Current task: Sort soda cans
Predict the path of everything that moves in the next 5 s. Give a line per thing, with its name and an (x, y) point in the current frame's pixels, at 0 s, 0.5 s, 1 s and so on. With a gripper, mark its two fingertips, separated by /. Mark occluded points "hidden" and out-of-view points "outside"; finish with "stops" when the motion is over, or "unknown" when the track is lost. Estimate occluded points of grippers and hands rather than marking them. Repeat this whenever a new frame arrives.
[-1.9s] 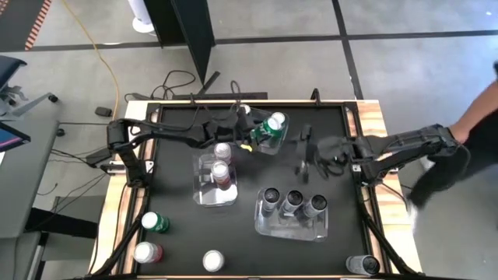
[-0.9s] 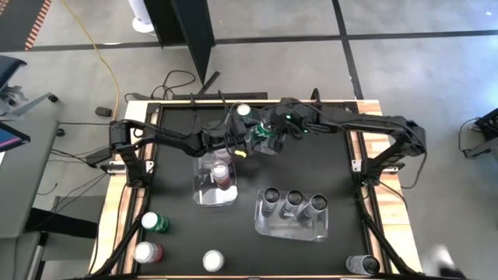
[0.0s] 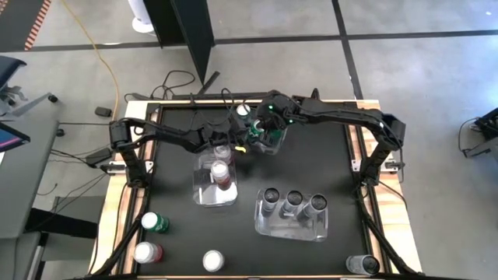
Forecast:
left gripper: (257, 124)/(261, 142) (257, 125)/(259, 142) (258, 125)/(261, 142) (258, 125)/(261, 140) (259, 122)/(262, 138) (259, 122)/(262, 137) (259, 121)/(261, 136) (258, 122)/(259, 136) (246, 125)/(252, 138) (244, 132)/(245, 150) (245, 143)/(247, 161)
right gripper: (255, 123)/(262, 139) (253, 124)/(261, 140) (253, 126)/(261, 142) (254, 126)/(263, 142) (257, 125)/(266, 142) (259, 126)/(267, 143) (261, 124)/(269, 144) (261, 123)/(269, 144) (270, 119)/(277, 140) (306, 147)/(314, 164) (335, 189)/(342, 208)

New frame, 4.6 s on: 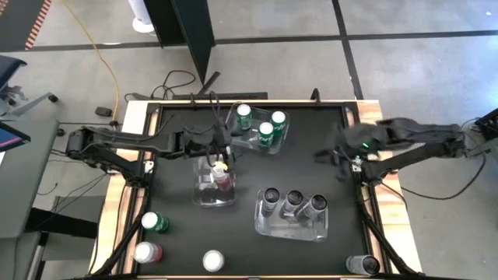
silver can with dark top: (363, 265) (363, 265) (363, 265) (363, 265) (363, 265) (363, 265) (362, 265) (361, 263) (355, 259) (349, 256) (313, 230)
left gripper: (244, 133)/(244, 153) (245, 145)/(247, 163) (246, 158)/(251, 173) (248, 161)/(253, 176) (252, 170)/(258, 185) (252, 172)/(257, 188) (252, 174)/(257, 191) (252, 175)/(257, 191) (253, 177)/(256, 194) (254, 180)/(256, 197) (254, 180)/(256, 198)
right gripper: (314, 155)/(322, 170) (340, 198)/(347, 217) (366, 240)/(373, 264) (358, 252)/(362, 276) (356, 254)/(359, 278) (355, 254)/(357, 278) (354, 254)/(355, 276) (352, 253)/(352, 274) (347, 250)/(346, 271) (342, 247)/(340, 268) (304, 217)/(294, 235)

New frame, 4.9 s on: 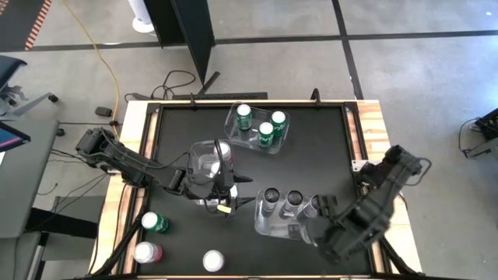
silver can with dark top: (314, 231) (309, 226) (305, 222) (304, 222) (304, 221) (305, 223) (306, 224) (306, 224) (305, 224) (296, 222) (291, 220)
left gripper: (254, 180)/(256, 198) (253, 180)/(254, 200) (251, 180)/(251, 201) (251, 183)/(250, 203) (251, 183)/(250, 203) (250, 182)/(249, 202) (247, 180)/(246, 199) (243, 178)/(243, 196) (226, 183)/(219, 203) (212, 220)/(200, 239) (209, 235)/(195, 252)
right gripper: (305, 218)/(296, 235) (298, 216)/(285, 236) (294, 214)/(282, 233) (294, 213)/(281, 232) (294, 213)/(281, 232) (295, 214)/(283, 233) (296, 215)/(286, 234) (298, 215)/(288, 235) (296, 215)/(287, 234) (288, 212)/(280, 232) (284, 210)/(277, 230)

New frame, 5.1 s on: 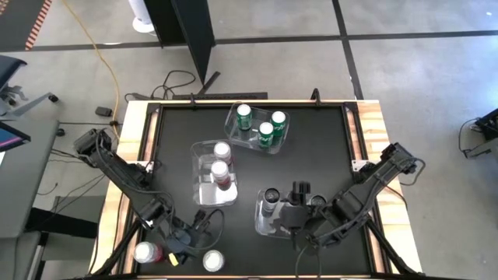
silver can with dark top: (290, 219) (289, 219) (289, 219) (289, 220) (289, 220) (289, 220) (289, 221) (293, 224) (296, 228) stops
red soda can: (213, 261) (213, 261) (213, 261) (215, 261) (216, 257) (210, 222) (205, 187) (205, 178) (206, 168) (205, 163) (204, 161)
left gripper: (209, 236)/(194, 254) (215, 246)/(196, 263) (222, 249)/(203, 268) (225, 252)/(206, 269) (225, 248)/(209, 267) (218, 212)/(208, 233) (212, 177)/(207, 199) (211, 167)/(207, 190) (211, 158)/(207, 181) (209, 154)/(205, 175) (208, 152)/(204, 175)
right gripper: (283, 210)/(277, 229) (282, 211)/(276, 229) (282, 211)/(276, 230) (282, 212)/(276, 230) (282, 212)/(276, 230) (282, 212)/(276, 231) (282, 212)/(276, 231) (285, 215)/(280, 234) (287, 218)/(283, 236) stops

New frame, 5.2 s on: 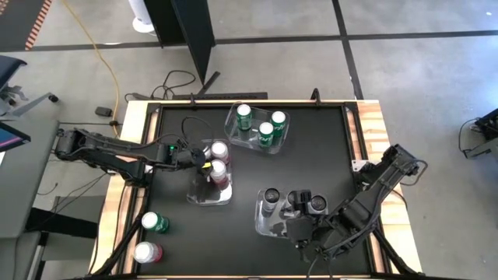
green soda can: (156, 222) (156, 222) (156, 222) (156, 222) (156, 222) (156, 222) (156, 222) (156, 222) hidden hidden (211, 148)
left gripper: (208, 151)/(204, 175) (202, 157)/(198, 182) (194, 169)/(187, 192) (175, 202)/(157, 217) (167, 216)/(146, 228) (167, 216)/(147, 230) (167, 216)/(149, 232) (166, 215)/(153, 233) (168, 217)/(156, 235) (184, 196)/(174, 216) (216, 138)/(211, 160)

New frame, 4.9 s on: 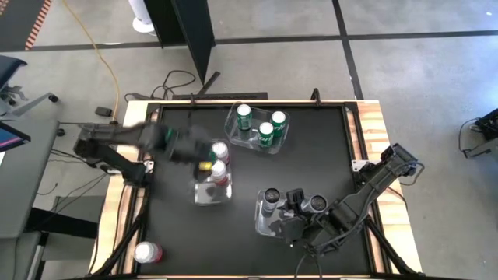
silver can with dark top: (289, 228) (293, 231) (296, 233) (297, 233) (298, 233) (298, 233) (298, 233) (298, 233) (296, 232) (292, 229) (286, 226)
green soda can: (205, 156) (229, 127) (240, 127) (240, 126) (239, 127) stops
left gripper: (210, 145)/(207, 166) (237, 118)/(227, 140) (248, 119)/(236, 139) (249, 120)/(233, 137) (249, 121)/(233, 138) (249, 122)/(233, 139) (249, 123)/(232, 140) (250, 122)/(232, 140) (237, 126)/(219, 146) (204, 158)/(187, 177) (172, 230)/(151, 243)
right gripper: (281, 218)/(279, 236) (284, 221)/(282, 240) (287, 223)/(285, 241) (288, 223)/(286, 242) (288, 223)/(287, 242) (289, 223)/(287, 242) (289, 223)/(287, 242) (289, 223)/(287, 242) (287, 222)/(286, 241) (284, 219)/(281, 238) (279, 216)/(276, 235)

